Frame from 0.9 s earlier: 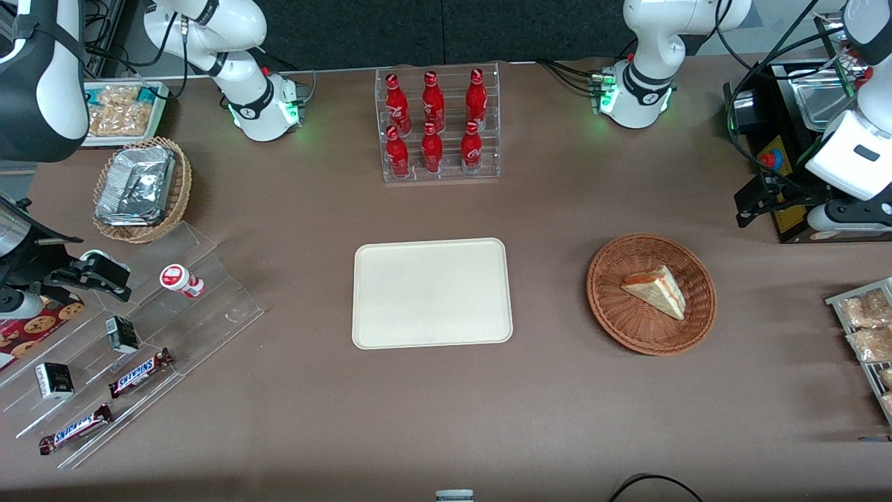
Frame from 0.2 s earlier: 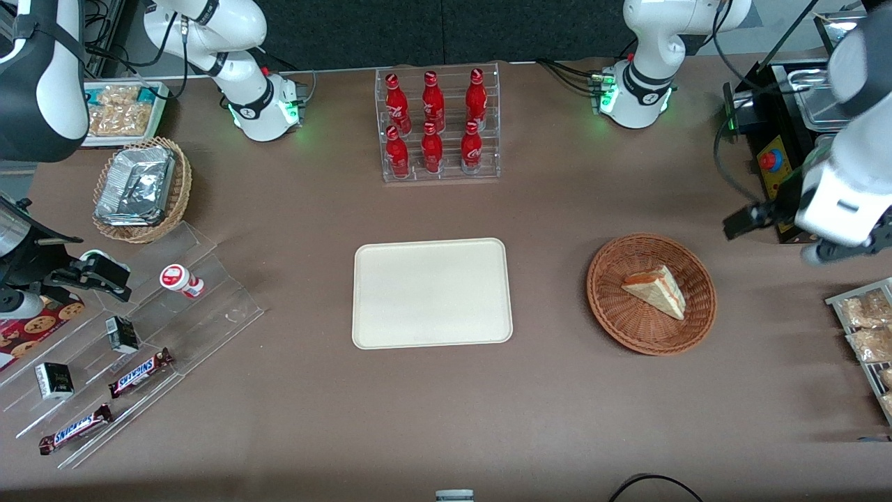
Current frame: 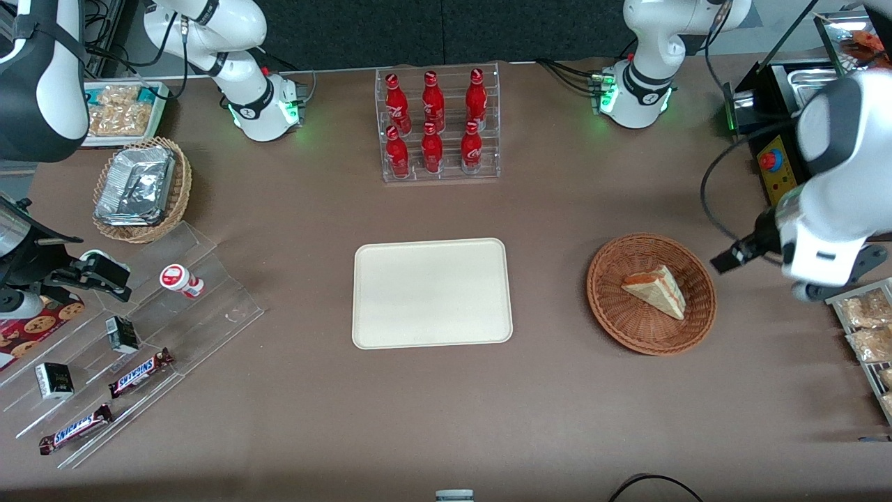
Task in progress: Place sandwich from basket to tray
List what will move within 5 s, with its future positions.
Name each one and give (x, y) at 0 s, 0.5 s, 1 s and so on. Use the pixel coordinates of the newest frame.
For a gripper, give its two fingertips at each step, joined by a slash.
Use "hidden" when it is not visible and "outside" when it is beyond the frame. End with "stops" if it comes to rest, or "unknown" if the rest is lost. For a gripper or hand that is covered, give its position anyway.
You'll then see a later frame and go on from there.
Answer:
triangular sandwich: (658, 290) (658, 290) (658, 290) (655, 286) (652, 281) (592, 270) (496, 266) (448, 273) (433, 282) (425, 286) (425, 286)
gripper: (716, 265)/(756, 239) (682, 302)/(704, 270) (664, 297)/(680, 265) (657, 300)/(670, 270) (661, 295)/(666, 285) (599, 268)/(606, 262) (490, 257)/(497, 255) (431, 265)/(440, 265) (428, 281)/(436, 282) (423, 287)/(436, 289) (411, 292)/(446, 293)

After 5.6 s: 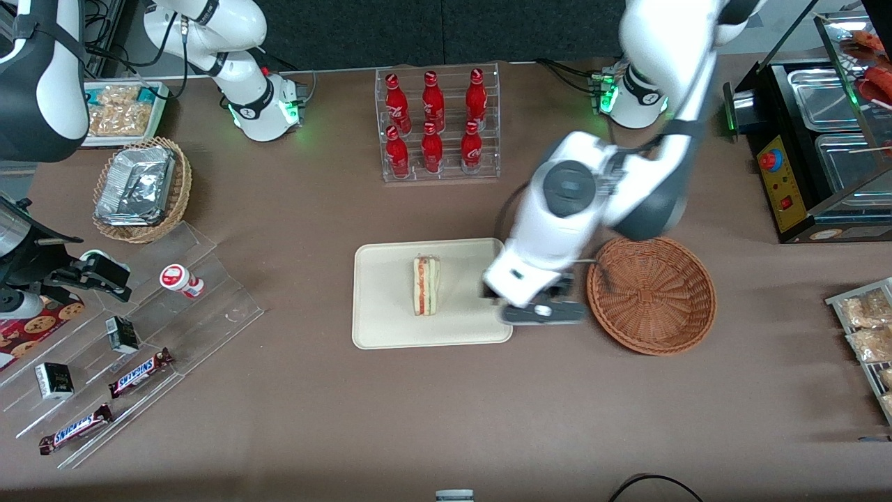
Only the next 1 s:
gripper: (497, 302)/(544, 300) (646, 290)/(695, 292) (742, 221)/(792, 220)

